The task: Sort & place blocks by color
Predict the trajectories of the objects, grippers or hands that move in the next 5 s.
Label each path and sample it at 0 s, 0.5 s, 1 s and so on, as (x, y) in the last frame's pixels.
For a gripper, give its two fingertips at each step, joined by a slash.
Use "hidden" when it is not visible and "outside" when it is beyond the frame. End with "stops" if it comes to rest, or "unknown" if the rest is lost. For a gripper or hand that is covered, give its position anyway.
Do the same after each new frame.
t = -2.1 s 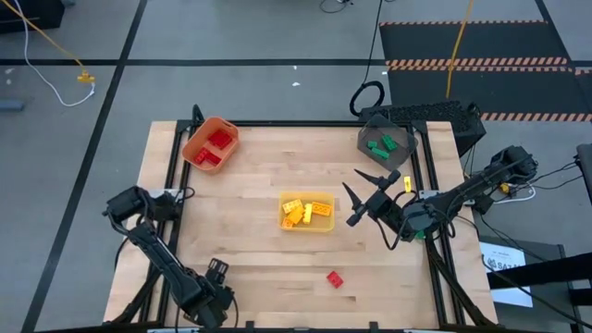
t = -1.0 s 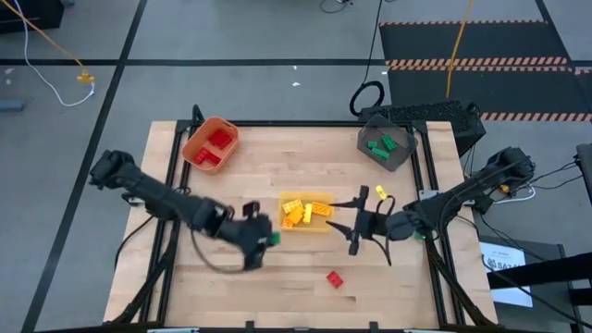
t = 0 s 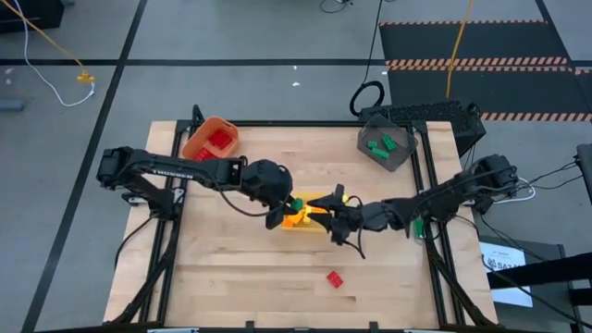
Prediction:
green block: (296, 203) (293, 202) (298, 201) (304, 200) (305, 201) (307, 203) (308, 195) (327, 162) (362, 131) (372, 141) hidden
robot's left gripper: (297, 203)/(297, 211) (291, 206)/(291, 213) (297, 197)/(298, 204) (303, 197)/(303, 205) (302, 198)/(302, 206) (305, 201)/(305, 209) (307, 188)/(306, 209) (299, 159)/(303, 178) stops
robot's right gripper: (307, 213)/(307, 202) (302, 210)/(301, 199) (301, 204)/(300, 192) (304, 206)/(302, 195) (304, 206)/(302, 196) (304, 206)/(303, 201) (306, 196)/(305, 192) (324, 161)/(325, 157) (368, 127)/(370, 124) (379, 129)/(384, 125) (375, 140)/(387, 132)

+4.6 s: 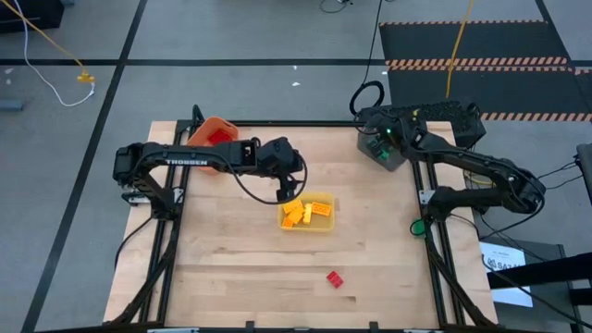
long green block: (419, 229) (419, 229) (419, 229) (419, 229) (419, 229) (419, 229) (419, 229) (419, 229) (419, 230) (415, 231) (399, 232)
robot's right gripper: (380, 130)/(388, 124) (367, 151)/(377, 141) (376, 194)/(384, 185) (396, 221)/(404, 211) (397, 235)/(403, 223) (405, 233)/(410, 220) (412, 236)/(414, 222) (419, 231)/(420, 216) (418, 235)/(417, 220) (420, 240)/(420, 225) (407, 247)/(407, 232)

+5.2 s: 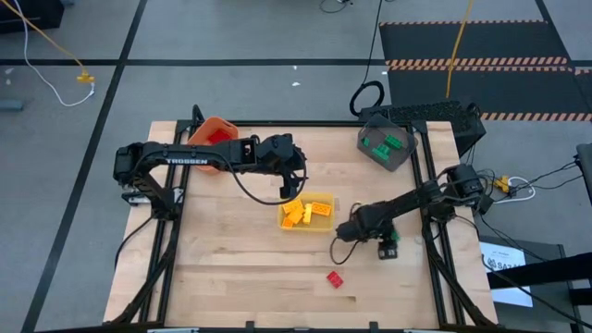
long green block: (393, 233) (377, 232) (360, 231) (357, 231) (357, 231) hidden hidden hidden hidden hidden (394, 155)
robot's right gripper: (392, 242)/(390, 227) (368, 238)/(367, 223) (354, 229)/(361, 216) (351, 226)/(361, 216) (349, 229)/(359, 220) (350, 235)/(358, 224) (359, 226)/(362, 220) (361, 187)/(365, 181) (377, 142)/(382, 137) (382, 141)/(391, 135) (368, 144)/(383, 132)

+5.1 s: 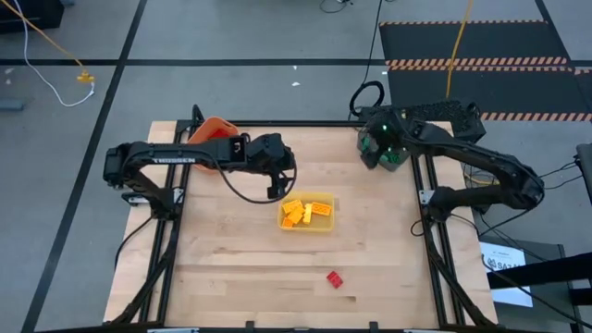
red block: (335, 279) (335, 279) (335, 279) (335, 279) (335, 279) (335, 279) (335, 279) (330, 271) (326, 262) (322, 248) (318, 232)
robot's left gripper: (294, 160)/(295, 178) (290, 164)/(292, 182) (293, 174)/(294, 191) (295, 198)/(294, 216) (294, 206)/(294, 225) (294, 204)/(295, 223) (294, 205)/(294, 224) (294, 205)/(294, 224) (294, 205)/(294, 224) (294, 198)/(294, 217) (304, 204)/(298, 219)
robot's right gripper: (362, 151)/(375, 139) (349, 205)/(355, 188) (344, 257)/(348, 238) (337, 286)/(338, 265) (339, 289)/(335, 267) (337, 287)/(332, 266) (336, 286)/(331, 268) (332, 281)/(330, 274) (327, 271)/(326, 264) (323, 234)/(323, 227) (318, 222)/(319, 215)

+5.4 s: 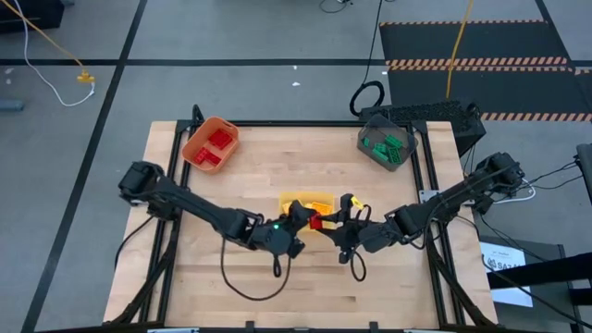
red block: (315, 221) (316, 221) (315, 224) (314, 229) (313, 230) (304, 217) (286, 188) (249, 150) (215, 143) (208, 150) (203, 155)
robot's left gripper: (316, 210)/(309, 220) (319, 213)/(313, 221) (321, 223)/(314, 230) (323, 229)/(315, 233) (320, 230)/(317, 232) (317, 226)/(314, 228) (296, 188)/(295, 191) (251, 136)/(254, 141) (218, 120)/(221, 124) (202, 143)/(208, 148) (210, 134)/(223, 146)
robot's right gripper: (317, 226)/(317, 218) (318, 226)/(318, 219) (317, 228)/(318, 221) (316, 234)/(316, 227) (316, 237)/(315, 229) (314, 238)/(313, 226) (314, 232)/(316, 211) stops

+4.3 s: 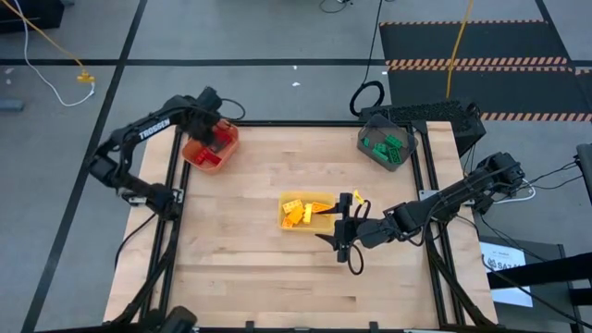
robot's left gripper: (205, 138)/(208, 141) (203, 136)/(216, 148) (250, 134)/(259, 149) (276, 178)/(278, 200) (251, 186)/(251, 197) (239, 201)/(239, 201) (237, 201)/(237, 201) stops
robot's right gripper: (316, 232)/(317, 212) (316, 232)/(317, 212) (320, 218)/(325, 199) (350, 207)/(354, 191) (358, 203)/(358, 197) (363, 203)/(363, 203) (362, 204)/(362, 204) (364, 202)/(364, 202) (364, 203)/(364, 203) (366, 198)/(366, 198) (370, 200)/(370, 200)

